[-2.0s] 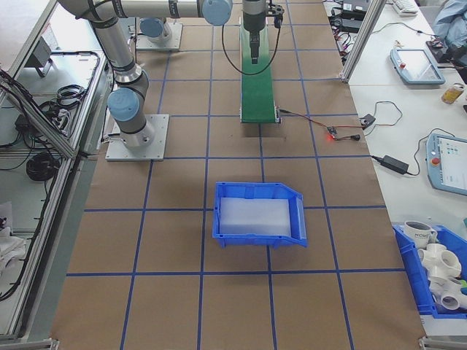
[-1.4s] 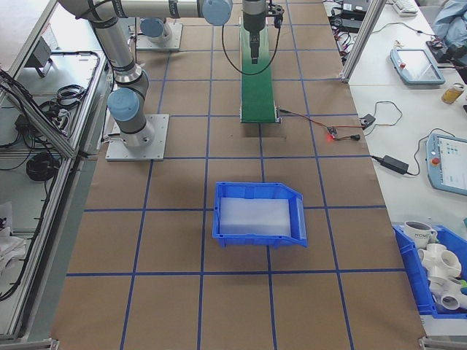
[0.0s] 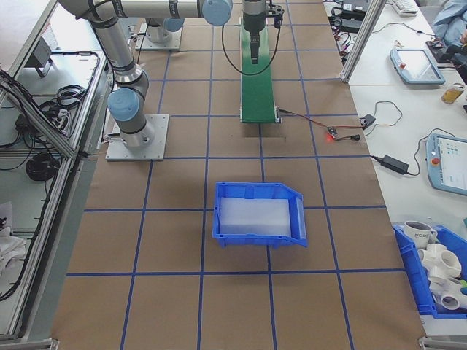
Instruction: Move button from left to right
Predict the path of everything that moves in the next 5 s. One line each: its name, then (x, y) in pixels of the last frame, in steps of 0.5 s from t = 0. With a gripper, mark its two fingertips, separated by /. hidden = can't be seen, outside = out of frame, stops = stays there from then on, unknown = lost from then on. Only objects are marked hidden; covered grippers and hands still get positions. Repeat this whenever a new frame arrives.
robot's left gripper: outside outside outside outside outside outside outside outside (261, 8)/(261, 8) (255, 18)/(255, 18) (254, 14)/(254, 21)

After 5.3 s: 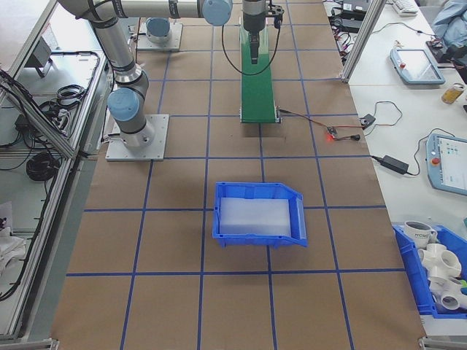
robot's left gripper: (254, 10)/(255, 17) outside/(244, 0) outside outside outside outside stops
robot's right gripper: (255, 49)/(255, 64) (255, 49)/(255, 64) (255, 49)/(255, 64) (256, 49)/(255, 64) (256, 50)/(255, 66) (257, 68)/(257, 84) (259, 82)/(258, 97) (265, 80)/(264, 95) (264, 79)/(263, 96) (265, 78)/(262, 95) (265, 74)/(260, 89)

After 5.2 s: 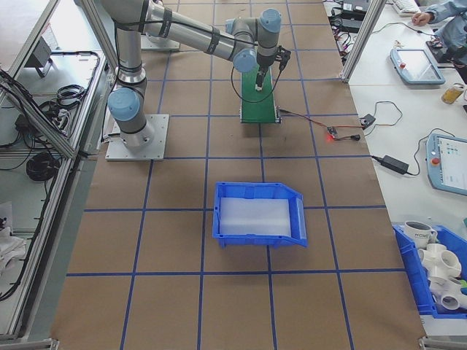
small green push button: (258, 87) (258, 94) (267, 101) (276, 108) (279, 123) (277, 143) (275, 164) (271, 186) (268, 208) (271, 209) (274, 209)
robot's right gripper: (266, 72)/(260, 86) (264, 84)/(260, 93) (263, 97)/(263, 97) (269, 105)/(269, 105) (283, 116)/(283, 116) (280, 147)/(280, 147) (274, 181)/(274, 181) (272, 206)/(272, 206) (265, 211)/(270, 217) (258, 204)/(272, 223) (257, 195)/(272, 213)

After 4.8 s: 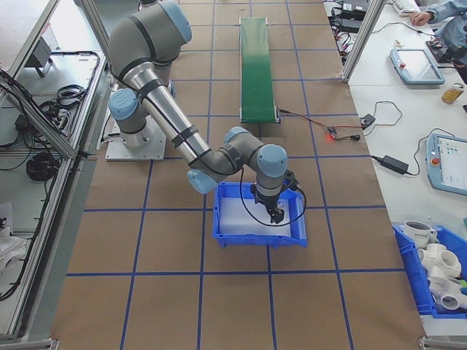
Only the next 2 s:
robot's right gripper: (258, 202)/(273, 221) (246, 169)/(260, 189) (244, 114)/(254, 133) (249, 67)/(255, 83) (245, 46)/(247, 60)

